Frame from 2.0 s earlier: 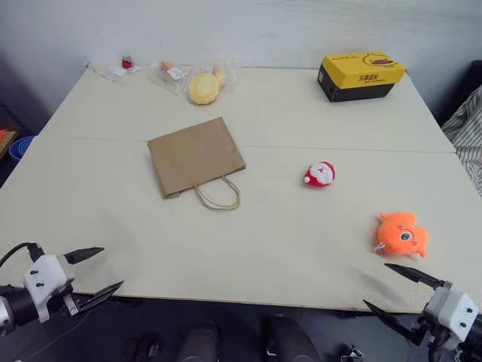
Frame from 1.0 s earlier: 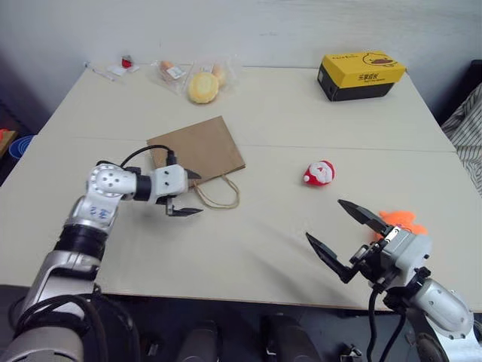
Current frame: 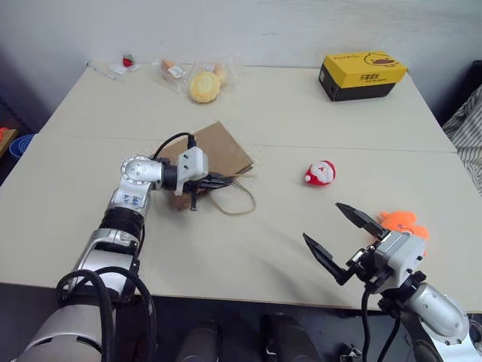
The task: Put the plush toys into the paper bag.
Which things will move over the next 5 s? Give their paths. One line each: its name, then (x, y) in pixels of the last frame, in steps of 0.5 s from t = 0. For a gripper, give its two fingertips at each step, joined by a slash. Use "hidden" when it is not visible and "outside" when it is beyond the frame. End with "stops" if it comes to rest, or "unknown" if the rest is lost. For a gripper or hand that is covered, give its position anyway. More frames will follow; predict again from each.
brown paper bag: (205, 164) (229, 193) (236, 199) (236, 206) (236, 204) (240, 200) (241, 201) (236, 202) (238, 203) stops
orange fish plush toy: (401, 232) (401, 232) (401, 232) (401, 232) (401, 232) (403, 233) (405, 235) (395, 229) (364, 223) (320, 214) (272, 210)
left gripper: (233, 179)/(233, 183) (267, 185)/(267, 188) (279, 187)/(279, 190) (282, 190)/(281, 193) (267, 141)/(267, 145) (270, 160)/(270, 164) (277, 176)/(277, 180) (278, 179)/(278, 183) (276, 178)/(276, 182) (273, 178)/(273, 181) (280, 174)/(280, 177)
right gripper: (335, 203)/(303, 233) (287, 214)/(285, 217) (255, 208)/(253, 210) (239, 210)/(232, 222) (242, 213)/(240, 216) (271, 198)/(258, 216) (462, 243)/(417, 259) (480, 275)/(444, 295) (418, 245)/(392, 264) (337, 222)/(331, 237) (272, 211)/(275, 222)

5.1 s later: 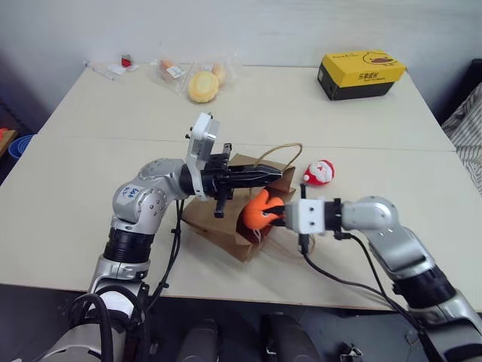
brown paper bag: (240, 207) (230, 198) (236, 204) (228, 206) (225, 204) (225, 200) (225, 199) (224, 201) (223, 201) stops
orange fish plush toy: (262, 210) (242, 211) (249, 214) (237, 217) (233, 213) (231, 210) (230, 208) (235, 210) (238, 211) (235, 212) (233, 212)
Santa plush toy: (319, 173) (319, 173) (321, 171) (315, 170) (315, 169) (321, 169) (302, 187) (257, 200) (240, 190) stops
left gripper: (282, 173)/(282, 176) (288, 176)/(288, 179) (282, 177)/(282, 181) (264, 179)/(264, 182) (258, 172)/(258, 176) (254, 169)/(254, 173) (252, 164)/(252, 168) (256, 166)/(256, 169) stops
right gripper: (261, 210)/(264, 221) (235, 204)/(236, 215) (263, 195)/(258, 235) (385, 228)/(357, 254) (380, 200)/(356, 221) (339, 174)/(328, 190) (299, 180)/(295, 192) (254, 194)/(251, 206) (239, 184)/(234, 196) (257, 177)/(244, 195) (297, 216)/(290, 226)

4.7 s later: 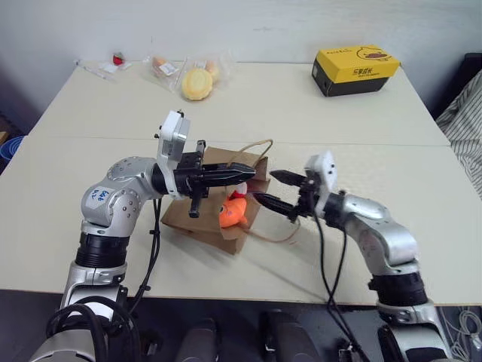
brown paper bag: (218, 199) (221, 199) (237, 190) (252, 182) (264, 177) (261, 186) (261, 187) (260, 187) (260, 187) (259, 184) (260, 190)
orange fish plush toy: (232, 212) (233, 212) (249, 202) (264, 191) (275, 183) (262, 191) (259, 193) (258, 192) (258, 192) (251, 189) hidden
Santa plush toy: (237, 189) (240, 190) (255, 181) (270, 172) (283, 168) (280, 175) (279, 176) (278, 176) (278, 176) (273, 173) (275, 171)
left gripper: (256, 170)/(256, 174) (258, 164)/(258, 168) (253, 151)/(254, 154) (248, 137)/(249, 140) (242, 120)/(244, 123) (249, 146)/(250, 150) (232, 137)/(240, 159) (204, 170)/(216, 203) (217, 187)/(232, 222) (230, 183)/(249, 215) (233, 190)/(241, 202)
right gripper: (269, 173)/(252, 195) (316, 244)/(315, 247) (324, 206)/(323, 209) (332, 168)/(330, 171) (338, 133)/(336, 136) (307, 166)/(305, 169) (304, 179)/(297, 193) (308, 213)/(300, 232) (266, 219)/(264, 225) (240, 214)/(239, 217) (254, 219)/(253, 222)

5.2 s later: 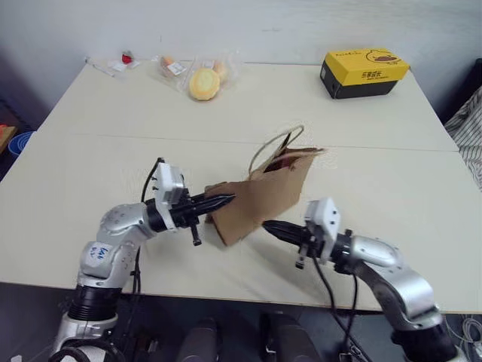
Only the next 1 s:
brown paper bag: (261, 194) (276, 219) (274, 218)
Santa plush toy: (277, 170) hidden (298, 220)
left gripper: (233, 194)/(236, 197) (241, 203)/(243, 207) (224, 192)/(227, 219)
right gripper: (263, 222)/(262, 225) (378, 234)/(377, 237) (374, 224)/(368, 232)

